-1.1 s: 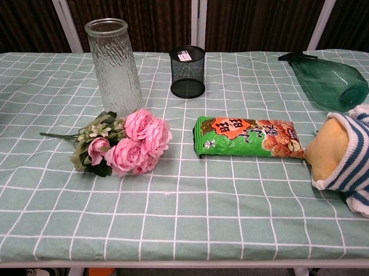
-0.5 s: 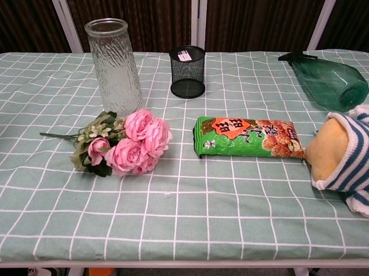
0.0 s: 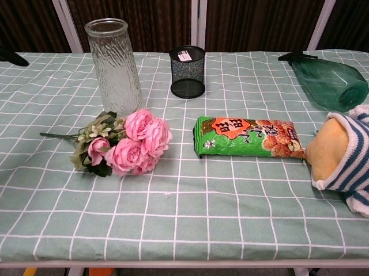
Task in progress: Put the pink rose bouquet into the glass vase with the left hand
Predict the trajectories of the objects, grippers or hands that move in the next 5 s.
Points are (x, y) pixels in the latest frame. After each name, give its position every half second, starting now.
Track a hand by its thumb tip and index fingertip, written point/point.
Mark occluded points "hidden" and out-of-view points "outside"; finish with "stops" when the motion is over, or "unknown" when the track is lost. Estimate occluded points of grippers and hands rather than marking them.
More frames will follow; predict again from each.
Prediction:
pink rose bouquet: (114, 143) (114, 143) (114, 143) (114, 143) (115, 143) (104, 147) (83, 146) (45, 92) (6, 20) hidden (89, 2)
left robot hand: (0, 141)/(28, 64) (75, 158)/(118, 86) (117, 171)/(160, 105) (127, 174)/(165, 117) (139, 177)/(175, 122) (140, 172)/(169, 124) (133, 150)/(144, 127) (127, 132)/(131, 114) outside outside outside

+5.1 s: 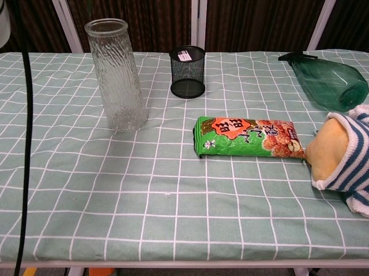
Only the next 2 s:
pink rose bouquet: (89, 2) (101, 2) (101, 12) (107, 23) (107, 23)

